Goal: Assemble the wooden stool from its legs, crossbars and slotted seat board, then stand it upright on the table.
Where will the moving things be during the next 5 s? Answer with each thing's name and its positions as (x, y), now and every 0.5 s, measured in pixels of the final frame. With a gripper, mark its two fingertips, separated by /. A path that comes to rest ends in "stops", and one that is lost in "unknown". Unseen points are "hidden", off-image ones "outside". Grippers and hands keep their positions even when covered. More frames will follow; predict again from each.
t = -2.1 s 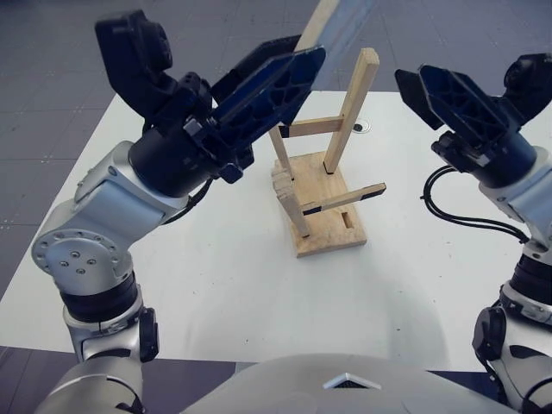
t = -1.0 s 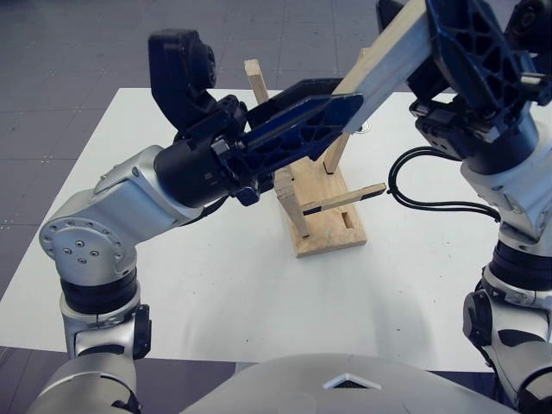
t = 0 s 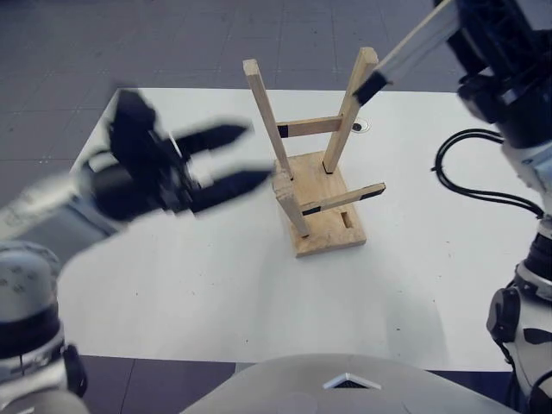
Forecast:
wooden stool leg: (440, 21) (428, 68) (415, 116) (401, 153) (380, 152) (359, 151) (376, 185) (376, 168) (381, 166) (382, 165) (367, 173)
wooden stool frame with slotted seat: (316, 168) (311, 156) (306, 144) (302, 134) (301, 133) (301, 132) (303, 136) (310, 148) (313, 150) (315, 152) (310, 151)
left gripper: (272, 173)/(249, 129) (265, 181)/(240, 149) (259, 188)/(231, 169) (255, 192)/(225, 182) (261, 180)/(236, 169) (267, 169)/(246, 155) (269, 171)/(248, 157) (271, 173)/(249, 159) (270, 173)/(249, 160) (271, 173)/(251, 159) (274, 169)/(260, 152)
right gripper: (455, 0)/(428, 0) (424, 65)/(413, 61) (392, 130)/(398, 121) (363, 182)/(382, 169) (344, 180)/(365, 166) (326, 178)/(348, 163) (332, 202)/(338, 179) (336, 203)/(355, 181) (339, 202)/(358, 181) (341, 203)/(359, 181) (332, 206)/(350, 185)

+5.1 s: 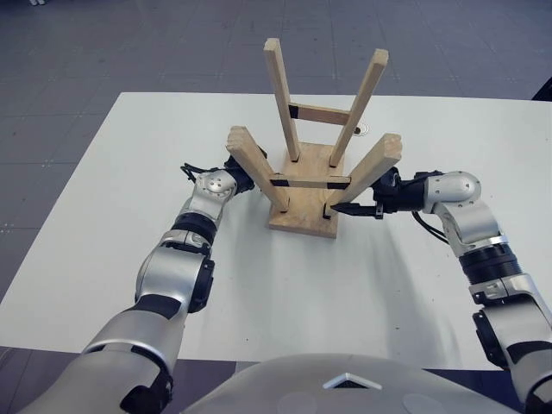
wooden stool leg: (364, 175) (352, 165) (358, 175) (362, 175) (369, 176) (364, 179) (354, 170) (348, 166) (348, 166) (350, 165) (354, 165)
wooden stool frame with slotted seat: (309, 151) (305, 144) (326, 143) (327, 143) (322, 144) (325, 148) (324, 142) (323, 138) (323, 138) (326, 138) (331, 136)
left gripper: (274, 168)/(261, 150) (221, 147)/(191, 140) (230, 144)/(208, 139) (239, 138)/(220, 133) (267, 109)/(241, 100) (217, 0)/(164, 0) (291, 83)/(259, 76) (332, 135)/(315, 124) (323, 139)/(314, 131) (299, 142)/(294, 137) (251, 145)/(247, 141)
right gripper: (330, 207)/(348, 186) (323, 198)/(342, 179) (329, 200)/(349, 184) (330, 201)/(350, 184) (333, 206)/(353, 188) (331, 207)/(350, 190) (326, 198)/(345, 181) (323, 192)/(342, 176) (323, 192)/(342, 176) (324, 191)/(343, 176) (328, 191)/(347, 175)

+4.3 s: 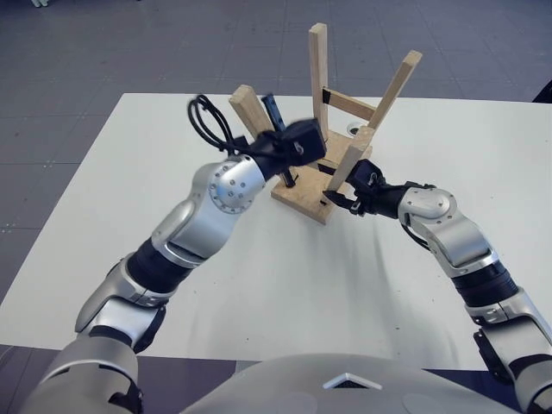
wooden stool leg: (348, 166) (352, 165) (357, 164) (362, 164) (368, 164) (375, 163) (375, 160) (381, 160) (382, 159) (382, 152) (383, 147)
wooden stool frame with slotted seat: (323, 138) (329, 137) (335, 136) (341, 135) (347, 135) (353, 132) (352, 129) (355, 128) (355, 127) (343, 126) (335, 125)
left gripper: (317, 141)/(313, 135) (270, 144)/(266, 139) (223, 146)/(219, 143) (176, 148)/(172, 148) (204, 119)/(200, 117) (248, 105)/(245, 102) (279, 110)/(277, 105) (263, 127)/(260, 123) (268, 162)/(265, 159) (283, 173)/(280, 170) (292, 175)/(288, 172)
right gripper: (323, 191)/(342, 176) (327, 191)/(346, 175) (331, 191)/(350, 175) (335, 191)/(354, 174) (340, 191)/(359, 175) (346, 190)/(365, 174) (346, 188)/(365, 171) (358, 198)/(376, 179) (385, 170)/(410, 162) (406, 133)/(433, 126) (423, 79)/(453, 79)

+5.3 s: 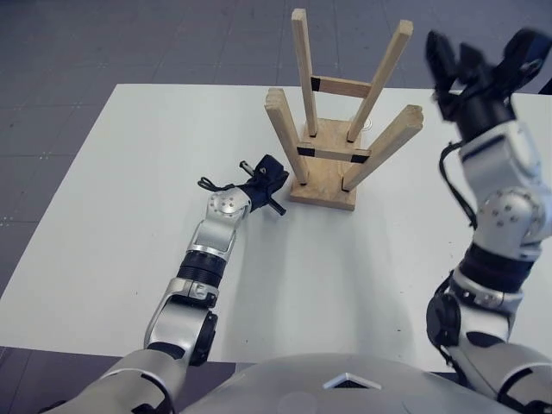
wooden stool leg: (384, 147) (383, 148) (402, 149) (402, 149) (402, 149) (401, 151) (401, 154) (401, 154) (401, 152) (398, 145) (395, 138)
wooden stool frame with slotted seat: (335, 124) (335, 126) (348, 129) (348, 129) (348, 129) (351, 129) (354, 129) (354, 129) (352, 129) (344, 129) (335, 129)
left gripper: (289, 174)/(285, 171) (274, 180)/(271, 177) (299, 196)/(297, 191) (193, 148)/(189, 147) (200, 137)/(195, 135) (206, 146)/(202, 144) (216, 154)/(211, 153) (242, 156)/(238, 154) (281, 177)/(278, 174) (298, 184)/(295, 180) (315, 191)/(313, 187)
right gripper: (431, 32)/(464, 43) (505, 0)/(539, 0) (414, 0)/(448, 0) (479, 0)/(513, 0) (455, 0)/(489, 0) (425, 0)/(461, 0) (420, 6)/(455, 5) (499, 56)/(523, 51) (381, 164)/(401, 153) (360, 183)/(378, 169) (339, 202)/(355, 186)

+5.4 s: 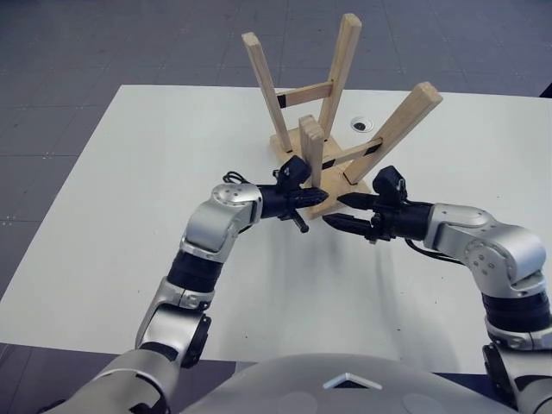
wooden stool leg: (393, 132) (392, 130) (390, 129) (392, 123) (402, 129) (410, 122) (416, 116) (418, 114) (416, 112) (394, 110) (372, 106)
wooden stool frame with slotted seat: (329, 129) (327, 128) (326, 127) (327, 125) (335, 148) (345, 150) (350, 141) (351, 139) (350, 138) (338, 142) (326, 144)
left gripper: (329, 197)/(327, 192) (268, 148)/(265, 145) (207, 99)/(203, 97) (198, 97)/(193, 95) (217, 136)/(214, 134) (234, 167)/(231, 164) (241, 170)/(239, 167) (254, 171)/(252, 167) (268, 176)/(265, 172) (263, 187)/(261, 184) (251, 194)/(249, 191)
right gripper: (323, 217)/(337, 198) (313, 205)/(330, 188) (303, 193)/(322, 178) (311, 182)/(327, 174) (353, 209)/(366, 196) (376, 209)/(387, 193) (374, 204)/(386, 189) (387, 201)/(397, 187) (397, 184)/(412, 170) (390, 171)/(408, 159) (403, 100)/(422, 93)

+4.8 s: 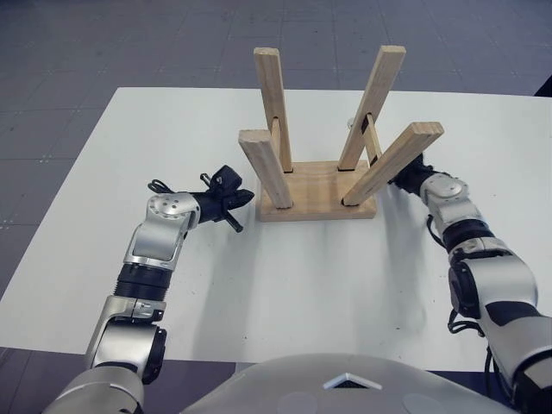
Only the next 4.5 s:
left gripper: (254, 196)/(253, 192) (246, 191)/(244, 188) (249, 198)/(248, 195) (249, 197)/(248, 193) (247, 204)/(245, 200) (243, 200)/(241, 197) (234, 151)/(229, 145) (253, 185)/(249, 170) (262, 176)/(257, 161) (272, 167)/(264, 152)
right gripper: (383, 166)/(399, 155) (434, 0)/(457, 0) (401, 0)/(423, 0) (392, 0)/(414, 0) (352, 80)/(369, 65) outside (444, 103)/(454, 94) (419, 183)/(419, 161) (404, 174)/(409, 156) (389, 166)/(399, 151)

